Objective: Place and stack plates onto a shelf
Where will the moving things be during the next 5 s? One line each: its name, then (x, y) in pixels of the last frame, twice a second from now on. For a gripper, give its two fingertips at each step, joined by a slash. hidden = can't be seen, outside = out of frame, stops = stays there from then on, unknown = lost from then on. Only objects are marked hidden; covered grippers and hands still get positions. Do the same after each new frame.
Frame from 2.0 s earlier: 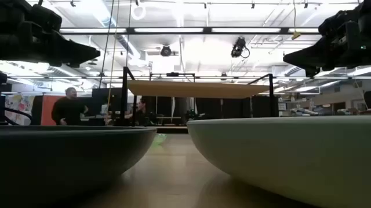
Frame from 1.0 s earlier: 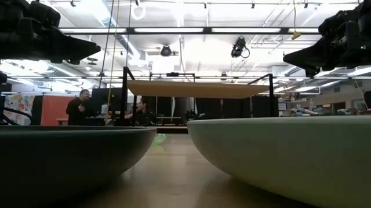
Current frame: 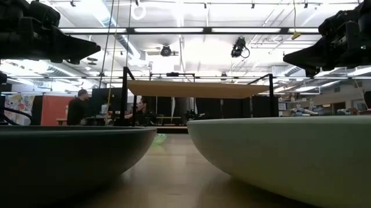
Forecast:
robot's right gripper: (284, 59)/(283, 61) (284, 59)/(283, 61) (283, 59)/(281, 64) (284, 54)/(280, 67) (285, 34)/(279, 49) (284, 39)/(278, 53) (299, 61)/(289, 73) (310, 91)/(294, 101) (339, 120)/(314, 129) (360, 137)/(329, 142) (359, 138)/(336, 142)

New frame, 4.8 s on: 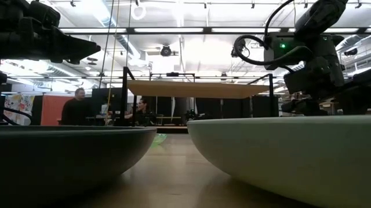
translucent blue plate: hidden hidden hidden hidden hidden hidden hidden (227, 61) (227, 72) (228, 80) (228, 80)
robot's right gripper: (357, 138)/(331, 141) (362, 139)/(344, 141) (354, 140)/(352, 140) (343, 141)/(343, 141) (323, 128)/(323, 128) (295, 85)/(295, 85) (250, 50)/(250, 50) (231, 53)/(231, 53) (233, 73)/(233, 73) (233, 79)/(233, 79) (233, 79)/(233, 79)

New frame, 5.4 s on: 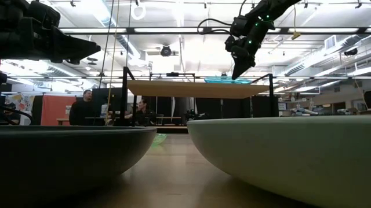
robot's left gripper: (100, 50)/(96, 47) (100, 50)/(96, 47) (101, 50)/(96, 47) (101, 48)/(96, 44) (99, 34)/(94, 28) (103, 20)/(96, 11) outside (137, 7)/outside (92, 42)/(77, 23) (34, 83)/(19, 67) (14, 131)/(0, 124)
robot's right gripper: (233, 78)/(233, 79) (232, 78)/(233, 79) (231, 78)/(234, 79) (231, 77)/(234, 79) (231, 77)/(234, 79) (231, 77)/(234, 79) (231, 65)/(233, 68) (243, 18)/(241, 26) (265, 10)/(260, 23) (268, 13)/(257, 28) (271, 14)/(259, 30)

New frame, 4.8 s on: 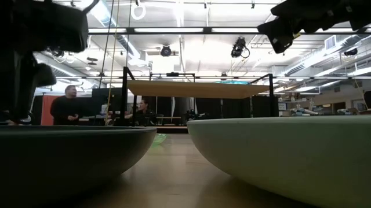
dark grey plate: (61, 162) (61, 162) (62, 161) (64, 159) (87, 107) (115, 41) (158, 17) (174, 33) (171, 48) (169, 59) (169, 67)
robot's left gripper: (18, 121)/(5, 112) (16, 132)/(3, 124) (13, 152)/(1, 148) (12, 146)/(11, 145) (16, 113)/(14, 112) (70, 35)/(70, 33) (141, 46)/(142, 45) (153, 54)/(153, 53) (147, 62)/(147, 61) (147, 76)/(148, 75) (144, 79)/(146, 78)

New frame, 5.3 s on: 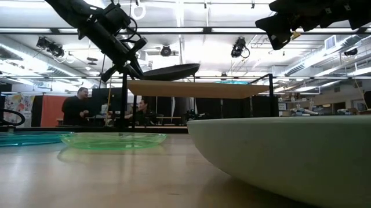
robot's left gripper: (143, 80)/(144, 79) (142, 80)/(143, 79) (141, 81)/(144, 78) (141, 80)/(145, 76) (144, 76)/(148, 72) (153, 57)/(156, 52) (160, 24)/(161, 17) (150, 11)/(149, 1) (108, 59)/(109, 52) (94, 101)/(96, 99) (96, 122)/(98, 122)
robot's right gripper: (270, 10)/(257, 26) (270, 10)/(257, 26) (270, 10)/(257, 26) (270, 10)/(257, 26) (270, 10)/(257, 26) (270, 10)/(258, 27) (272, 16)/(260, 33) stops

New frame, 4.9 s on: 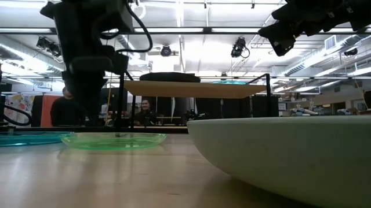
translucent green plate: (113, 141) (113, 132) (112, 122) (107, 117) (123, 112) (139, 107) (155, 99) (169, 87) (180, 77) stops
robot's left gripper: (94, 120)/(96, 121) (100, 130)/(103, 131) (101, 140)/(103, 141) (99, 141)/(99, 141) (102, 128)/(102, 128) (116, 106)/(116, 106) (139, 81)/(139, 81) (149, 74)/(149, 74) (152, 72)/(152, 72) (153, 71)/(153, 71) (155, 68)/(156, 67)
robot's right gripper: (273, 18)/(261, 34) (273, 20)/(261, 36) (272, 27)/(260, 42) (271, 26)/(259, 41) (271, 26)/(259, 41) (250, 27)/(246, 39) (241, 20)/(238, 33) (225, 45)/(228, 57) (217, 55)/(220, 68) (215, 62)/(218, 72) (216, 65)/(217, 69)

